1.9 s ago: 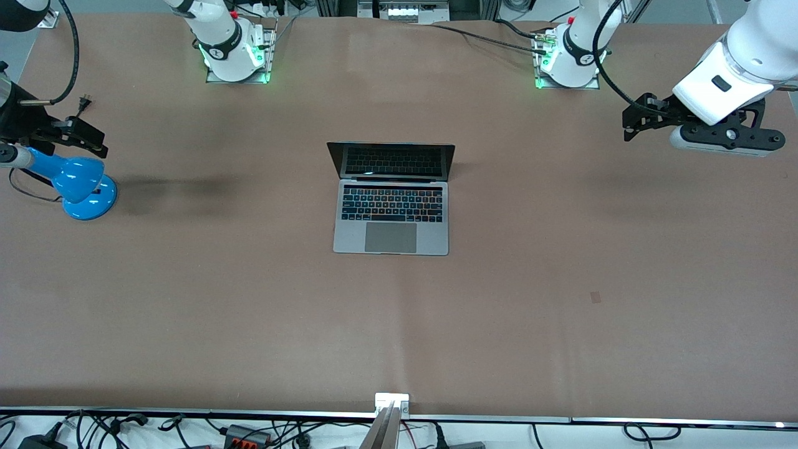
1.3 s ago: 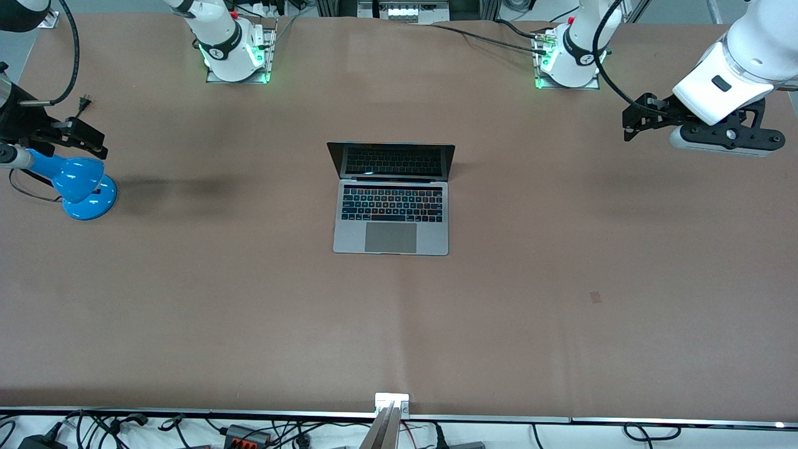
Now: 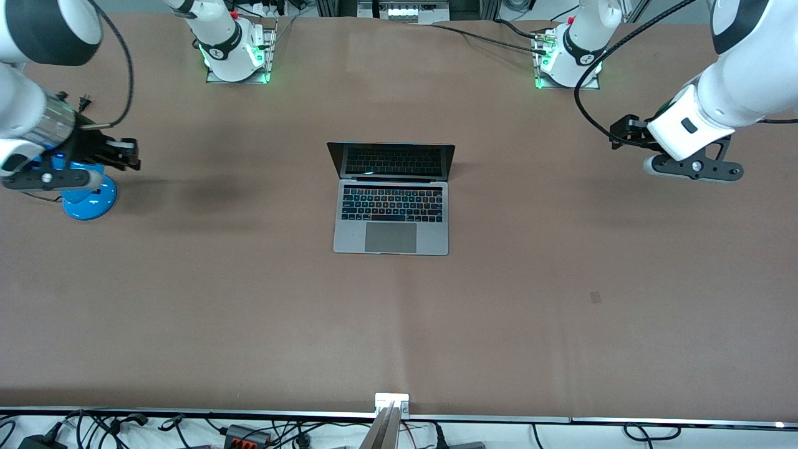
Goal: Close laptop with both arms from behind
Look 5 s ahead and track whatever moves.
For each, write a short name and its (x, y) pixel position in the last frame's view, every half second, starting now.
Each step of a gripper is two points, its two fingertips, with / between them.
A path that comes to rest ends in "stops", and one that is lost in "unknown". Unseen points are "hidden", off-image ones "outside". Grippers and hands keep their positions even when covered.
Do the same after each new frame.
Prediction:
robot's left gripper: (615, 144)/(659, 150) (618, 143)/(628, 145) (574, 118)/(574, 118) (480, 100)/(480, 100) (451, 89)/(452, 89) (436, 104)/(437, 104) (425, 121)/(425, 121) (425, 135)/(426, 135) (427, 144)/(427, 144) stops
robot's right gripper: (127, 167)/(140, 166) (211, 158)/(211, 157) (275, 144)/(275, 144) (317, 132)/(317, 132) (328, 130)/(328, 130) (326, 138)/(327, 138) (330, 138)/(330, 137) (331, 137)/(331, 137) (333, 144)/(333, 144) stops

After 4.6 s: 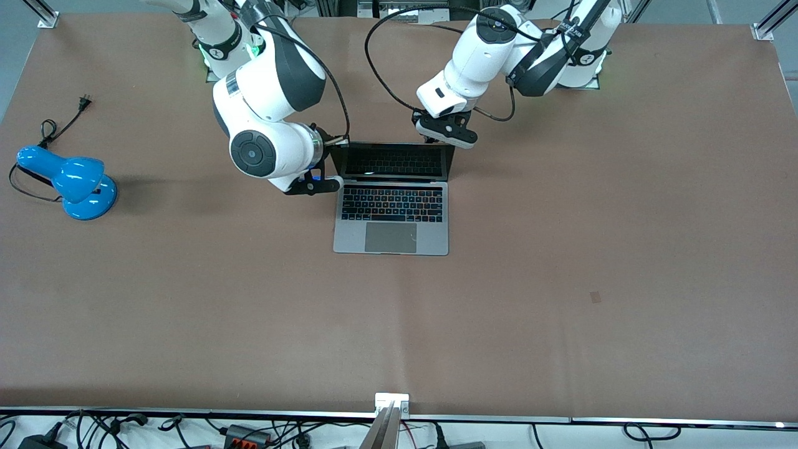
silver laptop: (391, 198) (391, 199) (391, 199) (391, 200) (391, 205) (391, 211) (391, 216) stops
robot's left gripper: (425, 144)/(425, 144) (424, 144)/(425, 144) (424, 144)/(425, 144) (424, 144)/(425, 144) (426, 146)/(426, 147) (430, 168)/(431, 168) (431, 190)/(432, 190) (435, 214)/(436, 215) (433, 230)/(433, 230) stops
robot's right gripper: (334, 142)/(334, 142) (327, 138)/(327, 138) (341, 119)/(341, 119) (346, 139)/(346, 139) (341, 150)/(342, 150) (345, 163)/(345, 163) (343, 180)/(344, 180) (343, 194)/(343, 194) (346, 215)/(346, 215) (348, 225)/(348, 225) (350, 230)/(350, 230)

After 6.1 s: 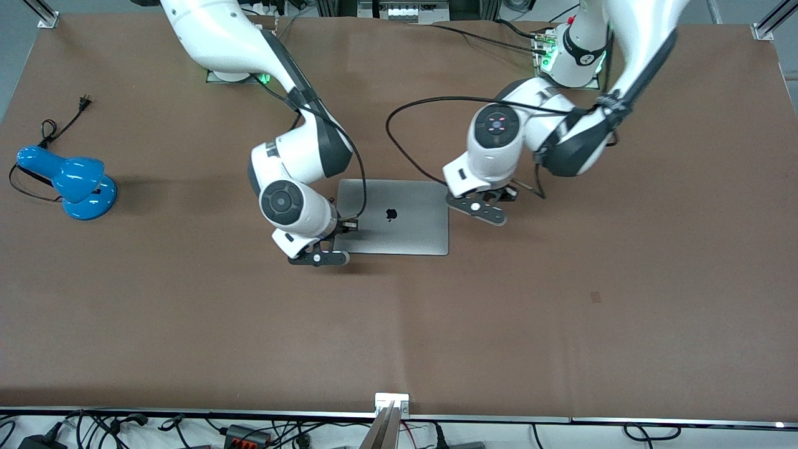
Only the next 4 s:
robot's left gripper: (484, 198)/(485, 198) (567, 187)/(585, 191) (601, 185)/(649, 193) (655, 185)/(701, 196) (666, 185)/(714, 191) (666, 165)/(718, 171) (653, 151)/(704, 155) stops
robot's right gripper: (339, 231)/(339, 231) (269, 225)/(276, 225) (199, 222)/(236, 226) (136, 216)/(180, 225) (83, 218)/(129, 226) (32, 215)/(81, 219) (32, 192)/(83, 196) (49, 168)/(97, 172) (50, 168)/(100, 171)

